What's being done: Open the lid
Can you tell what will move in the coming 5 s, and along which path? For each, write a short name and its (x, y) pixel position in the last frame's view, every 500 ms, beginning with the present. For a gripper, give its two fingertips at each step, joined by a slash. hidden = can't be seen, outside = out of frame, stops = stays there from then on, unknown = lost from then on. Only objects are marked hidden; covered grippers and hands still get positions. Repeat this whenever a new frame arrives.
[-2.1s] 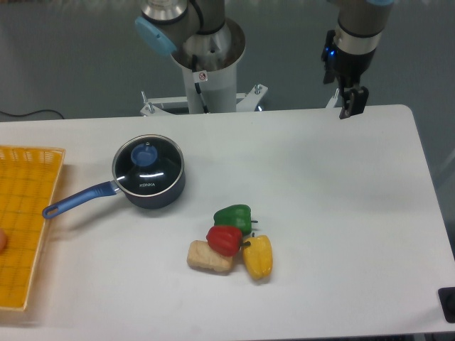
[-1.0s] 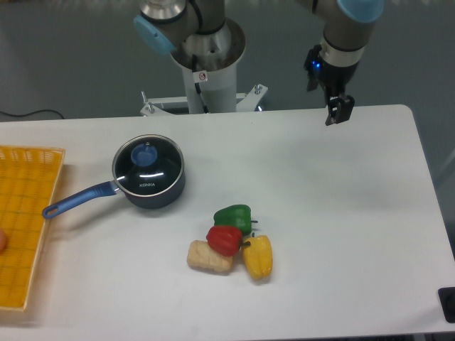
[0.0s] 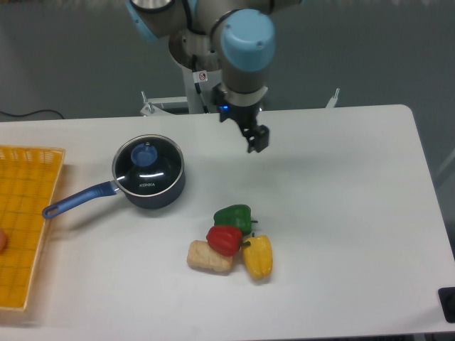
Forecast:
gripper: (248, 149)/(222, 122) (213, 156)/(194, 125) (175, 167)/(169, 132) (141, 178)/(142, 143) (146, 162)/(147, 129) (144, 166)/(146, 135) (148, 168)/(148, 137) (145, 174)/(145, 143) stops

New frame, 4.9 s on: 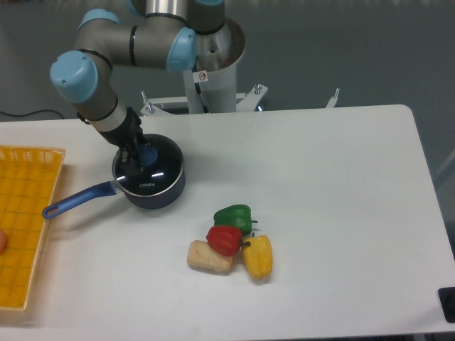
glass lid with blue knob: (148, 166) (148, 166) (149, 164) (150, 165) (158, 168) (174, 172) (196, 173) (218, 172) (242, 167) (255, 166) (268, 164)
gripper: (144, 171)/(144, 143) (146, 169)/(146, 146) (148, 167)/(148, 147) (148, 167)/(146, 147) (157, 170)/(153, 150) (179, 174)/(172, 154) (203, 174)/(195, 155) (226, 172)/(217, 153) (248, 167)/(239, 149) (272, 160)/(262, 142) (280, 162)/(270, 145)

